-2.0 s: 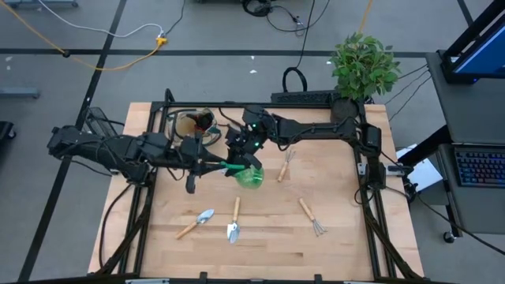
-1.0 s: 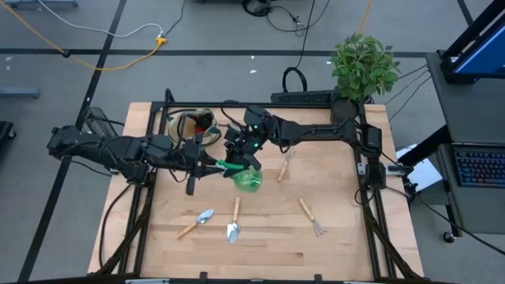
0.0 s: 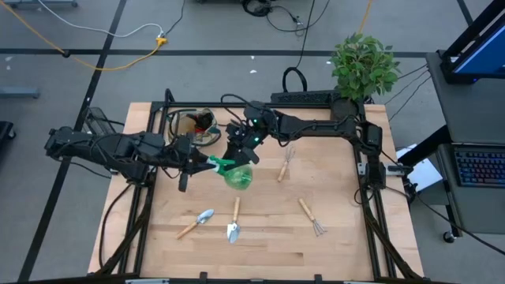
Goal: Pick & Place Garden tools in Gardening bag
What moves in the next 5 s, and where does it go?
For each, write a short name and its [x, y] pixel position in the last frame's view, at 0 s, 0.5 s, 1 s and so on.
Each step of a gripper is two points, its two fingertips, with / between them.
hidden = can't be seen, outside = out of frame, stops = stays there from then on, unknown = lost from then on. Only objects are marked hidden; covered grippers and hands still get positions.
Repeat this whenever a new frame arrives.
green spray bottle: [234, 174] [225, 159] [216, 145] [204, 133] [190, 122] [179, 115] [183, 124] [184, 127] stops
robot's left gripper: [216, 162]/[215, 165] [205, 151]/[206, 154] [201, 139]/[202, 142] [193, 125]/[195, 127] [175, 109]/[177, 111] [170, 112]/[173, 114] [176, 115]/[179, 117] [180, 117]/[182, 119] [182, 119]/[184, 121] [180, 121]/[185, 126] [176, 109]/[184, 115]
robot's right gripper: [225, 170]/[220, 165] [226, 151]/[222, 147] [229, 132]/[226, 127] [235, 120]/[233, 117] [236, 120]/[233, 117] [235, 119]/[233, 116] [235, 119]/[233, 116] [235, 120]/[233, 116] [235, 120]/[233, 117] [235, 120]/[233, 117] [235, 127]/[235, 120]

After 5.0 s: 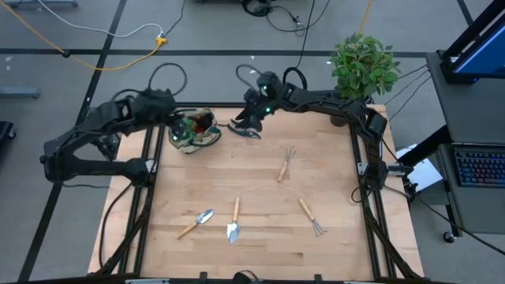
wooden-handled hand rake: [286, 164] [286, 164] [286, 164] [286, 164] [286, 164] [286, 164] [284, 163] [274, 155] [264, 147] [251, 137] [241, 128]
robot's left gripper: [176, 109]/[184, 115] [176, 111]/[183, 117] [179, 115]/[185, 121] [178, 114]/[185, 120] [179, 115]/[185, 121] [179, 115]/[185, 122] [179, 115]/[186, 122] [179, 115]/[186, 122] [179, 115]/[186, 122] [196, 115]/[202, 123] [226, 119]/[229, 129]
robot's right gripper: [235, 127]/[235, 120] [238, 126]/[241, 116] [271, 146]/[274, 137] [284, 158]/[281, 148] [293, 167]/[287, 158] [293, 169]/[286, 160] [290, 169]/[285, 163] [286, 166]/[285, 164] [266, 153]/[265, 150] [242, 131]/[242, 129] [237, 131]/[237, 129]

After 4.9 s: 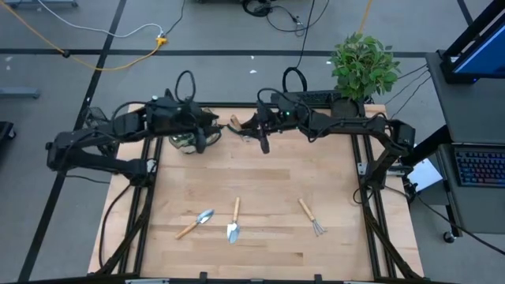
wooden-handled hand rake: [241, 129] [240, 128] [239, 129] [239, 130] [239, 132] [224, 126] [206, 118] [185, 111] [179, 111] [175, 111] [175, 111]
robot's left gripper: [220, 117]/[223, 127] [237, 121]/[240, 131] [237, 116]/[240, 126] [240, 120]/[241, 124] [240, 122]/[241, 125] [232, 120]/[234, 124] [210, 108]/[212, 110] [182, 95]/[186, 97] [168, 86]/[171, 87] [172, 91]/[176, 91] [174, 94]/[177, 94]

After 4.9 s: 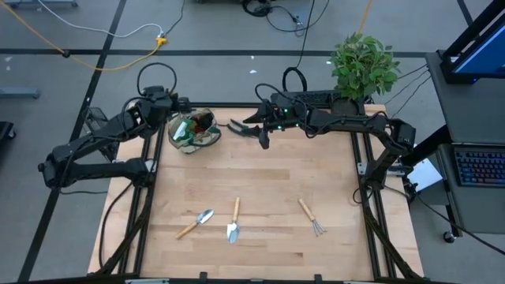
robot's left gripper: [174, 94]/[177, 94] [170, 96]/[174, 96] [173, 99]/[176, 99] [178, 101]/[182, 101] [182, 103]/[185, 103] [179, 103]/[187, 103] [177, 102]/[189, 104] [181, 97]/[193, 99] [189, 101]/[194, 103] [186, 106]/[190, 107] [188, 109]/[193, 111]

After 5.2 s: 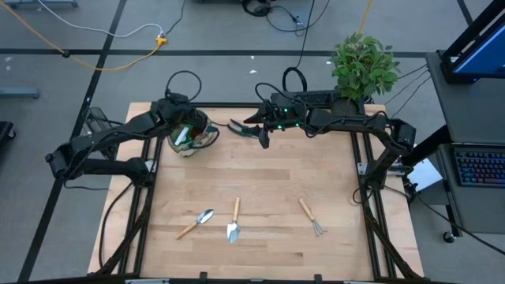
robot's left gripper: [187, 104]/[193, 106] [179, 98]/[187, 101] [194, 118]/[198, 123] [200, 133]/[203, 139] [201, 134]/[204, 140] [205, 139]/[209, 145] stops
robot's right gripper: [242, 130]/[243, 122] [242, 128]/[244, 121] [244, 133]/[247, 126] [247, 134]/[249, 127] [244, 128]/[248, 122] [240, 130]/[244, 124] [232, 130]/[236, 124] [232, 133]/[236, 129] [238, 120]/[242, 114] [241, 112]/[245, 106] [241, 119]/[245, 113]

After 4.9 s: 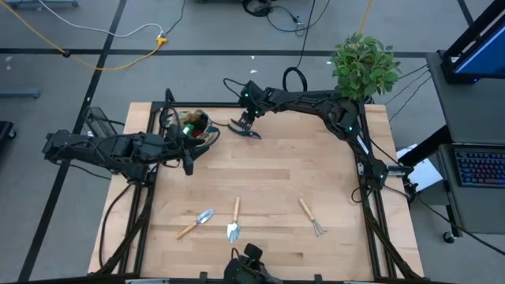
robot's right gripper: [242, 118]/[247, 112] [243, 125]/[247, 119] [240, 128]/[243, 122] [237, 131]/[239, 125] [241, 130]/[244, 125] [238, 130]/[240, 124] [233, 141]/[234, 134] [226, 136]/[229, 133] [227, 132]/[232, 131] [226, 129]/[231, 129] [227, 134]/[232, 134]

